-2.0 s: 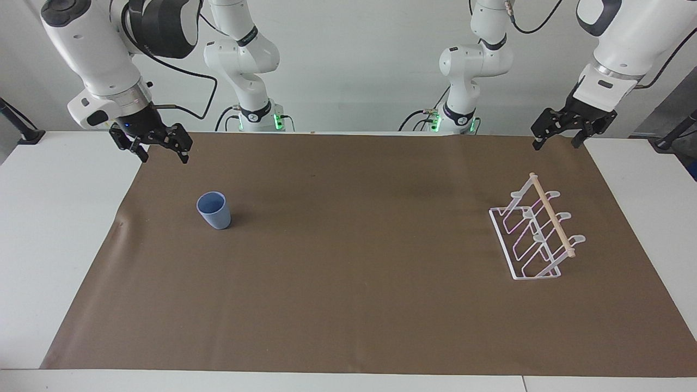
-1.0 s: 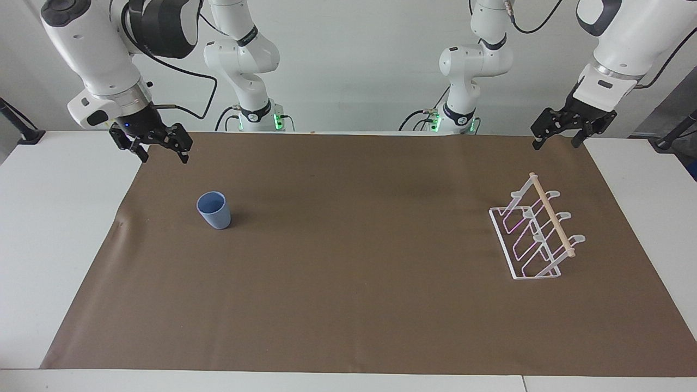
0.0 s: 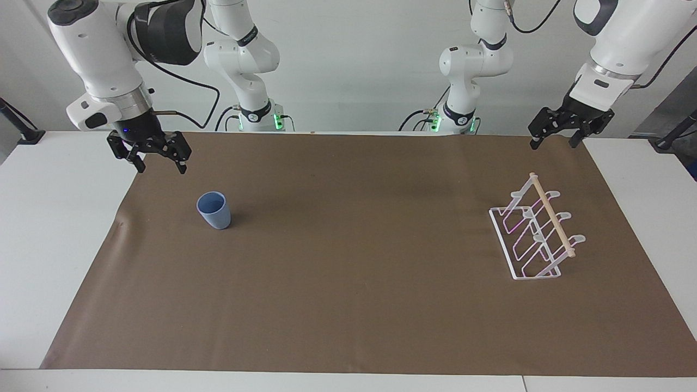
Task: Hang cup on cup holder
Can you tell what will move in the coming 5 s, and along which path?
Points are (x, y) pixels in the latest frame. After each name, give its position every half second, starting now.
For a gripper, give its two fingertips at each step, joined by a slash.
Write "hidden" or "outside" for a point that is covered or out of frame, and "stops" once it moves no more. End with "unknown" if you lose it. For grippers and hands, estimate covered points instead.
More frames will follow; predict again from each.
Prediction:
blue cup: (213, 210) (213, 210) (213, 210) (213, 210) (213, 210) (213, 210) (212, 215) (208, 215) (241, 204) (301, 174) (345, 139)
robot's left gripper: (535, 147)/(572, 145) (535, 147)/(571, 145) (535, 147)/(571, 145) (534, 147)/(571, 145) (534, 147)/(570, 145) (534, 147)/(570, 145) (534, 147)/(570, 145) (535, 147)/(571, 145) (530, 146)/(561, 147) (516, 148)/(531, 145) (504, 156)/(493, 139)
robot's right gripper: (144, 171)/(182, 172) (166, 196)/(201, 197) (183, 206)/(214, 206) (184, 211)/(215, 212) (186, 212)/(216, 212) (191, 214)/(212, 214) (200, 217)/(202, 217) (192, 217)/(194, 217) (228, 209)/(230, 209) (290, 185)/(291, 184) (337, 152)/(338, 151)

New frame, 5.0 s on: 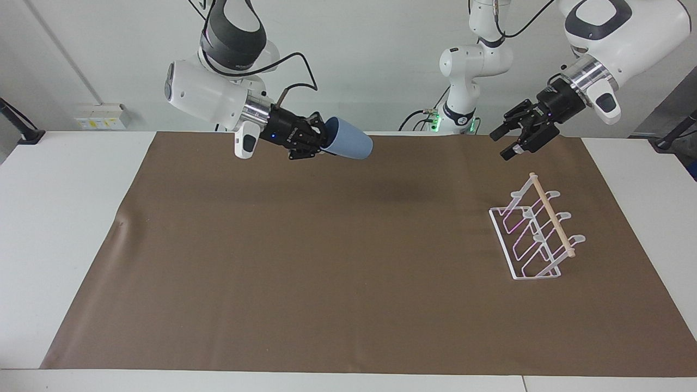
blue cup: (346, 138) (386, 122) (418, 114) (420, 112) (420, 112) (419, 113) (418, 113) (418, 112) (418, 113) (426, 118) (443, 132)
robot's left gripper: (504, 156)/(493, 138) (467, 157)/(453, 130) (446, 148)/(435, 119) (457, 140)/(444, 111) (462, 138)/(445, 109) (441, 134)/(426, 105) (438, 134)/(423, 106) (430, 132)/(418, 107) (429, 131)/(418, 108) (437, 136)/(427, 114) (456, 149)/(447, 129)
robot's right gripper: (338, 151)/(339, 150) (376, 137)/(377, 136) (407, 131)/(408, 129) (410, 127)/(411, 126) (410, 127)/(411, 126) (408, 128)/(409, 127) (409, 128)/(410, 127) (409, 128)/(410, 126) (409, 128)/(410, 126) (402, 137)/(412, 122) (396, 142)/(413, 117)

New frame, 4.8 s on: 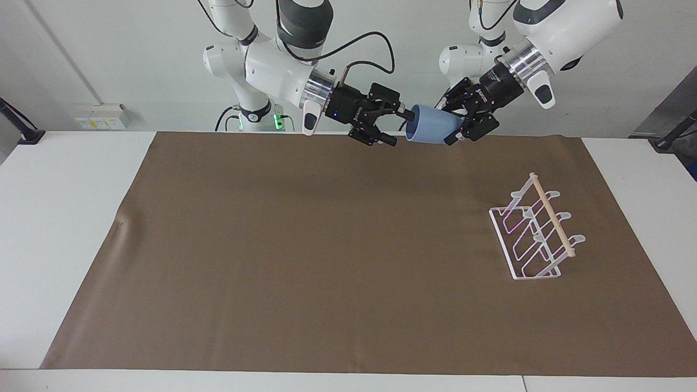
blue cup: (433, 125) (458, 143) (491, 156) (535, 183) (553, 209) (550, 224) (549, 228) (556, 227) (545, 231) (530, 244) (528, 248)
robot's left gripper: (447, 142)/(437, 121) (468, 154)/(462, 136) (503, 166)/(503, 151) (555, 189)/(562, 175) (558, 223)/(573, 207) (552, 238)/(567, 222) (552, 239)/(568, 223) (560, 238)/(576, 222) (546, 241)/(563, 226) (540, 242)/(558, 226) (552, 237)/(573, 217)
robot's right gripper: (397, 142)/(413, 118) (392, 145)/(410, 120) (366, 168)/(392, 145) (310, 191)/(341, 175) (219, 198)/(253, 192) (189, 191)/(223, 191) (194, 192)/(209, 192) (184, 192)/(201, 192) (164, 177)/(184, 178) (156, 151)/(176, 153) (158, 142)/(179, 143)

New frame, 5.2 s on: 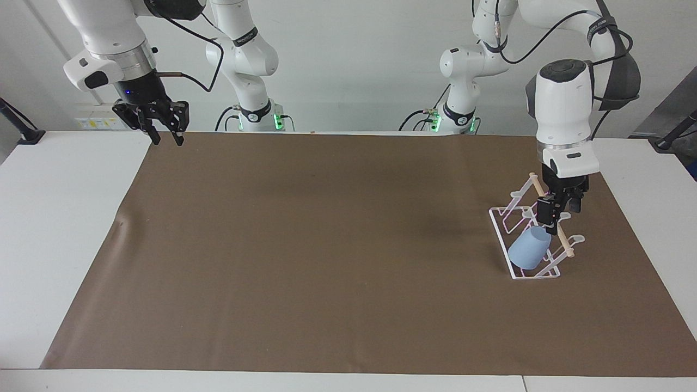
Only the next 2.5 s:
robot's left gripper: (554, 233)/(576, 212) (558, 195)/(590, 179) (539, 167)/(576, 159) (544, 157)/(582, 155) (534, 154)/(572, 153) (538, 150)/(576, 151)
robot's right gripper: (158, 142)/(180, 143) (147, 138)/(188, 139) (147, 138)/(188, 140) (148, 139)/(188, 140) (147, 137)/(187, 139) (144, 127)/(186, 129)

